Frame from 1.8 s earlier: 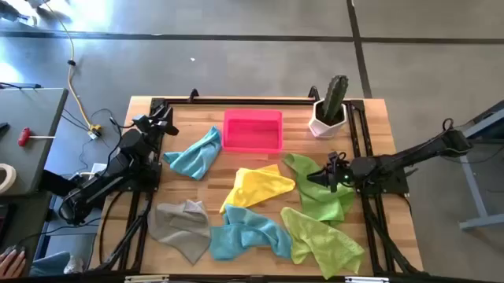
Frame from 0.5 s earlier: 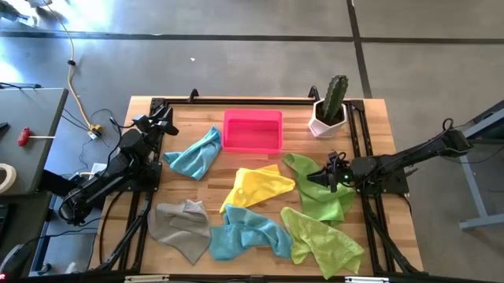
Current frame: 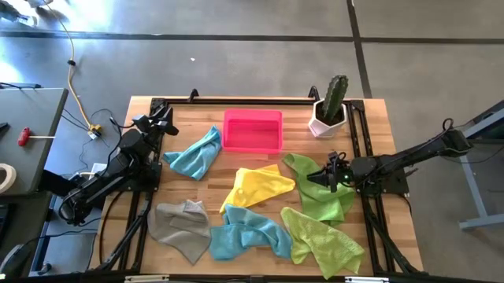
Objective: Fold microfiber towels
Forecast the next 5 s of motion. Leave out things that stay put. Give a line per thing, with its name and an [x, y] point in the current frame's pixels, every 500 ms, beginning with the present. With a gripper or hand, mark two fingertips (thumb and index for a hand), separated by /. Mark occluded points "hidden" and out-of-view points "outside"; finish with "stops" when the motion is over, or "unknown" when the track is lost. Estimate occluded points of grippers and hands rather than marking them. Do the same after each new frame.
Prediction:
gray towel: [181, 229] [181, 229] [181, 229] [181, 229] [181, 229] [181, 229] [181, 229] [181, 229] [181, 229] [176, 235] [171, 241]
robot's left gripper: [167, 109]/[173, 110] [167, 109]/[173, 110] [167, 109]/[173, 110] [173, 112]/[178, 112] [189, 126]/[190, 132] [189, 133]/[188, 142] [206, 146]/[203, 156] [218, 184]/[215, 194] [214, 207]/[212, 215] [194, 221]/[193, 225] [173, 231]/[173, 232]
robot's right gripper: [306, 178]/[307, 177] [306, 178]/[307, 177] [306, 179]/[307, 177] [306, 178]/[307, 177] [306, 178]/[307, 177] [306, 178]/[307, 177] [306, 179]/[307, 177] [306, 178]/[307, 176] [306, 166]/[307, 164] stops

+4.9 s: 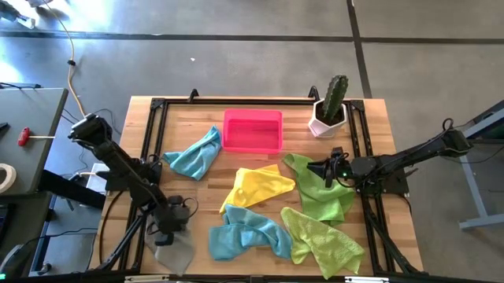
gray towel: [170, 242] [174, 236] [179, 230] [180, 226] [179, 225] [178, 223] stops
green towel: [320, 191] [320, 191] [320, 191] [320, 191] [320, 191] [320, 191] [320, 191] [320, 191] [321, 191] [325, 186] [328, 182]
lime green towel: [322, 242] [322, 242] [322, 242] [322, 242] [322, 242] [322, 242] [322, 242] [322, 242] [322, 242] [327, 239] [332, 236]
robot's left gripper: [178, 230]/[177, 231] [186, 227]/[186, 227] [198, 206]/[198, 206] [177, 212]/[177, 212] [181, 206]/[183, 211] [195, 185]/[197, 191] [191, 158]/[193, 161] [183, 162]/[184, 164] [181, 150]/[181, 150] [209, 160]/[209, 160] [227, 201]/[227, 201]
robot's right gripper: [306, 166]/[307, 164] [307, 162]/[307, 159] [309, 157]/[309, 152] [304, 155]/[306, 150] [302, 157]/[303, 152] [299, 159]/[300, 153] [294, 177]/[295, 173] [299, 205]/[301, 201] [308, 219]/[309, 215] [331, 204]/[333, 200] [334, 199]/[336, 195]

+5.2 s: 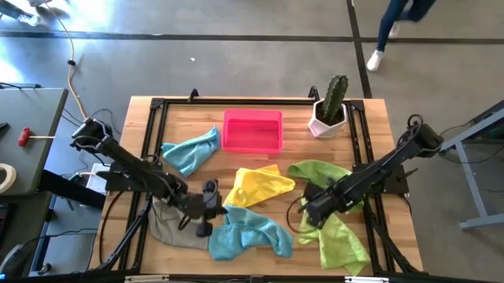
gray towel: [177, 220] [173, 219] [170, 211] [168, 204] [168, 203] [168, 202] [168, 200] [170, 195] stops
large blue towel: [247, 233] [246, 233] [215, 232] [189, 230] [187, 230] [185, 229] [175, 233] [169, 223] [167, 218] stops
lime green towel: [332, 236] [333, 236] [342, 235] [350, 234] stops
human hand on the right: outside [407, 39]/[412, 42] [421, 108]/[426, 112] [432, 163]/[438, 167] outside outside outside outside outside outside outside
robot's left gripper: [228, 215]/[228, 215] [225, 239]/[224, 239] [191, 240]/[191, 240] [157, 208]/[157, 208] [190, 208]/[190, 209] [210, 226]/[210, 226] [174, 235]/[174, 235] [157, 202]/[157, 202] [181, 207]/[181, 209] [225, 198]/[225, 204] [239, 203]/[238, 209]
robot's right gripper: [311, 209]/[312, 205] [307, 231]/[308, 227] [328, 234]/[330, 229] [346, 228]/[348, 223] [324, 210]/[326, 206] [303, 204]/[305, 199] [300, 203]/[302, 198] [298, 201]/[300, 197] [291, 199]/[294, 190] [289, 192]/[292, 182] [291, 190]/[294, 181]

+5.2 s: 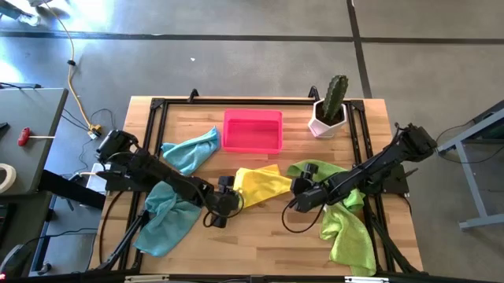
yellow towel: [257, 186] [257, 186] [257, 186] [257, 186] [257, 186] [257, 186] [257, 186] [257, 186] [255, 185] [253, 174] [251, 158]
robot's left gripper: [237, 200]/[235, 206] [234, 205]/[232, 210] [235, 206]/[234, 207] [242, 208]/[242, 208] [237, 211]/[237, 211] [234, 209]/[234, 209] [232, 208]/[232, 208] [232, 207]/[232, 207] [225, 179]/[225, 179] [219, 158]/[219, 158] [214, 131]/[214, 131]
robot's right gripper: [290, 188]/[293, 179] [288, 185]/[290, 175] [287, 185]/[288, 176] [278, 196]/[277, 186] [282, 193]/[281, 183] [287, 192]/[286, 183] [290, 190]/[288, 182] [291, 189]/[291, 188] [295, 173]/[295, 172] [293, 154]/[293, 154] [295, 129]/[295, 129]

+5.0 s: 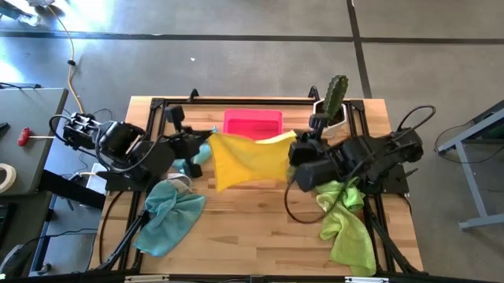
yellow towel: [251, 158] [250, 145] [259, 186] [256, 198] [253, 211] [254, 204] [254, 203] [255, 202] [254, 201] [251, 200] [250, 198]
robot's left gripper: [214, 131]/[214, 131] [218, 146]/[218, 146] [219, 213]/[219, 213] [219, 256]/[219, 256] [220, 239]/[220, 239] [227, 215]/[227, 215] [221, 209]/[221, 209] [222, 199]/[222, 199] [219, 191]/[219, 191] [219, 178]/[219, 178] [221, 171]/[221, 176]
robot's right gripper: [295, 129]/[295, 129] [293, 143]/[293, 143] [297, 201]/[297, 201] [297, 240]/[297, 240] [294, 226]/[294, 226] [295, 202]/[295, 202] [291, 193]/[291, 193] [286, 184]/[286, 184] [283, 180]/[283, 175] stops

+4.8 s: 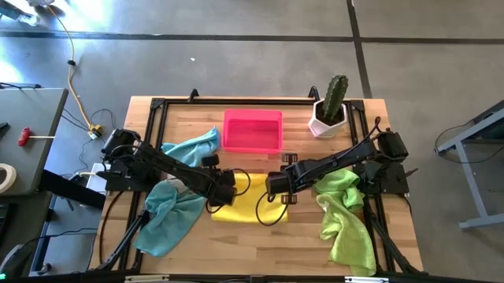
robot's left gripper: [219, 176]/[220, 177] [219, 177]/[219, 186] [227, 198]/[226, 203] [224, 202]/[224, 207] [230, 208]/[229, 213] [231, 211]/[231, 216] [231, 213]/[231, 218] [232, 214]/[232, 219] [245, 219]/[244, 224] [263, 213]/[262, 220] [247, 216]/[246, 223]
robot's right gripper: [283, 180]/[283, 175] [277, 191]/[277, 185] [278, 202]/[278, 197] [285, 200]/[286, 194] [290, 209]/[290, 203] [293, 218]/[292, 209] [294, 218]/[293, 208] [295, 214]/[295, 212] [291, 216]/[291, 216] [281, 218]/[281, 218] [270, 212]/[270, 212]

